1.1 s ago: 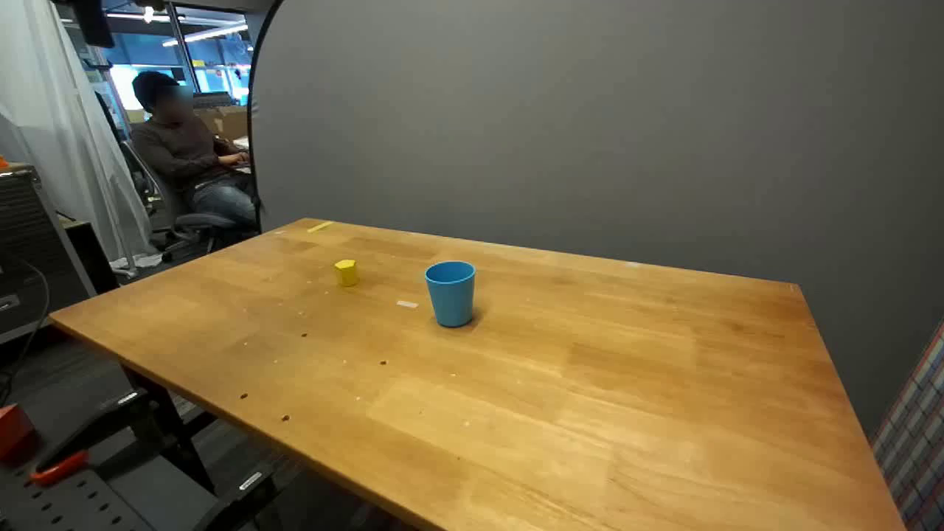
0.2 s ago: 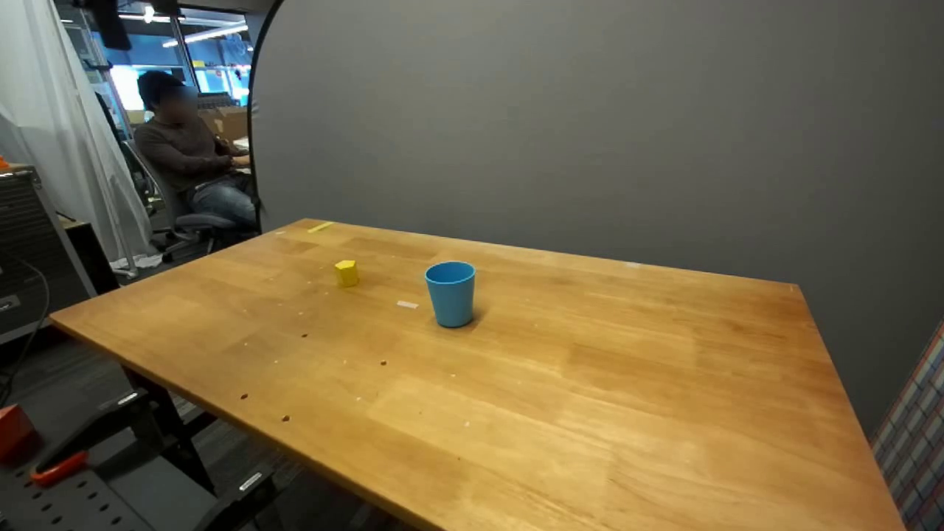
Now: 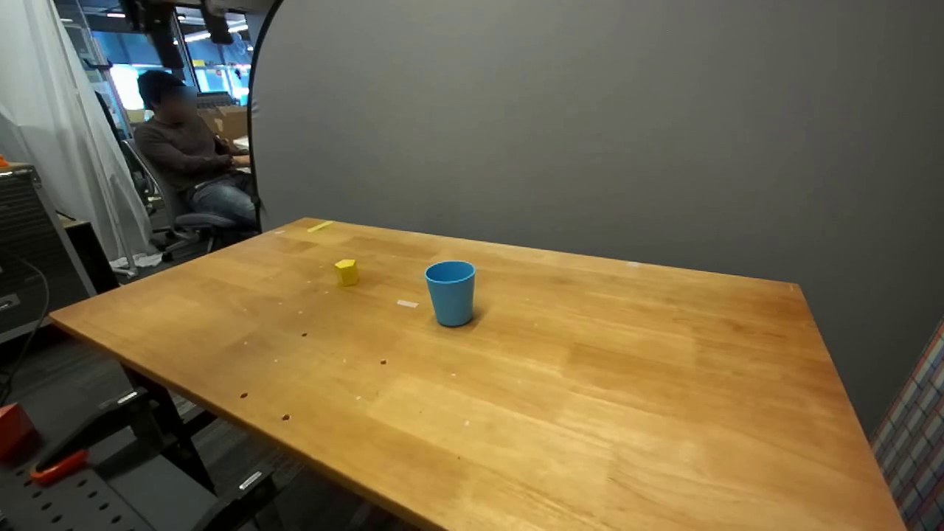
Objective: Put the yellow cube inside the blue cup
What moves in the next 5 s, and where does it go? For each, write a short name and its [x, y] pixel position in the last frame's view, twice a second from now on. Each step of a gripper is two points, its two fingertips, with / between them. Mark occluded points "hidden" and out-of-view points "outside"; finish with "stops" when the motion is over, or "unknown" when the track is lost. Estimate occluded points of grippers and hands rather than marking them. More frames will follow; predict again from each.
yellow block: [347, 273] [347, 273] [347, 273] [347, 273] [347, 273] [347, 272] [354, 261] [397, 200] [421, 204] [432, 225] [435, 236]
gripper: [225, 42]/[180, 66] [312, 141]/[272, 145] [344, 200]/[308, 197] [346, 236]/[313, 232] [355, 259]/[328, 253] [358, 274]/[338, 269] [358, 271]/[347, 267] [400, 203]/[394, 202] [418, 208]/[418, 206] [425, 234]/[430, 231] [427, 245]/[436, 241]

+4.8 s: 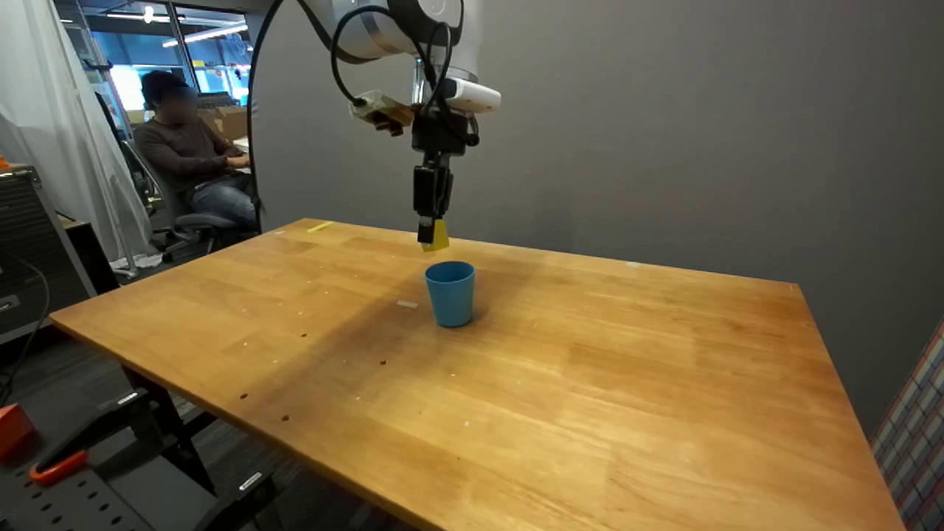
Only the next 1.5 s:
gripper: [427, 243]/[433, 241] [428, 239]/[442, 233] [430, 195]/[435, 187] [382, 98]/[371, 105]

